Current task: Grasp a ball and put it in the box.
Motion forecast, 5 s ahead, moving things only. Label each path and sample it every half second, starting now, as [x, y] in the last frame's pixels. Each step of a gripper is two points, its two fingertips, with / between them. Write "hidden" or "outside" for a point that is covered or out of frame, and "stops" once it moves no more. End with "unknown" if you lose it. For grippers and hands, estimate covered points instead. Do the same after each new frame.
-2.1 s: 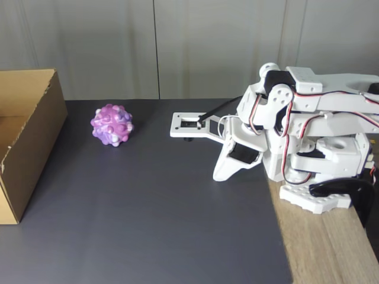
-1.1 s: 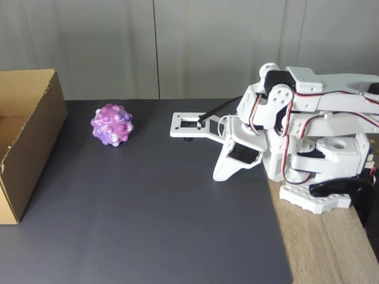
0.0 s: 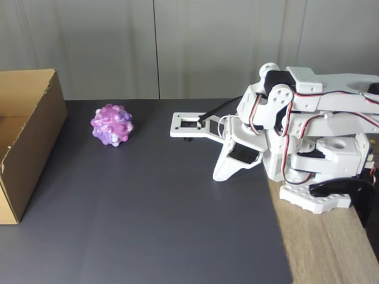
gripper: [139, 115]/[139, 115] [139, 115]/[139, 115] [139, 115]/[139, 115] [140, 105]/[140, 105] [139, 59]/[139, 59] [111, 13]/[111, 13] outside outside/[78, 0] [79, 0]/[88, 41] [78, 28]/[90, 70] [76, 39]/[89, 78]

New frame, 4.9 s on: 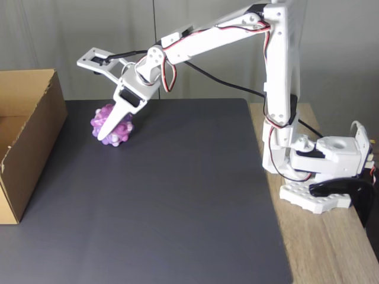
purple bumpy ball: [112, 125] [111, 125] [109, 124] [108, 121] [95, 80] [39, 22] [12, 44] [1, 70] [1, 86] [4, 114] [7, 116]
gripper: [76, 35]/[88, 76] [73, 46]/[85, 80] [65, 46]/[72, 69] [61, 42]/[66, 56] outside outside outside outside outside outside outside

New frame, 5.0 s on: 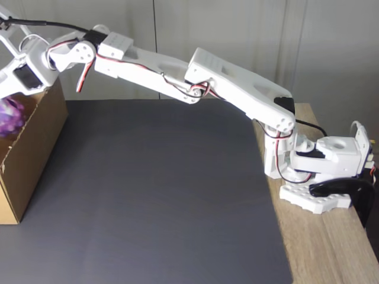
gripper: outside outside outside outside outside outside outside [111, 11]/[111, 11] [129, 32]/[129, 32] [137, 33]/[137, 33] [134, 60]/[134, 60]

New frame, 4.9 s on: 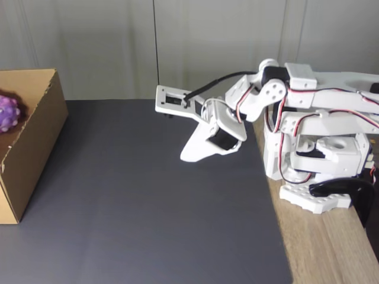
gripper: [134, 59]/[134, 59] [135, 70]/[135, 70] [139, 92]/[139, 92] [141, 100]/[141, 100] stops

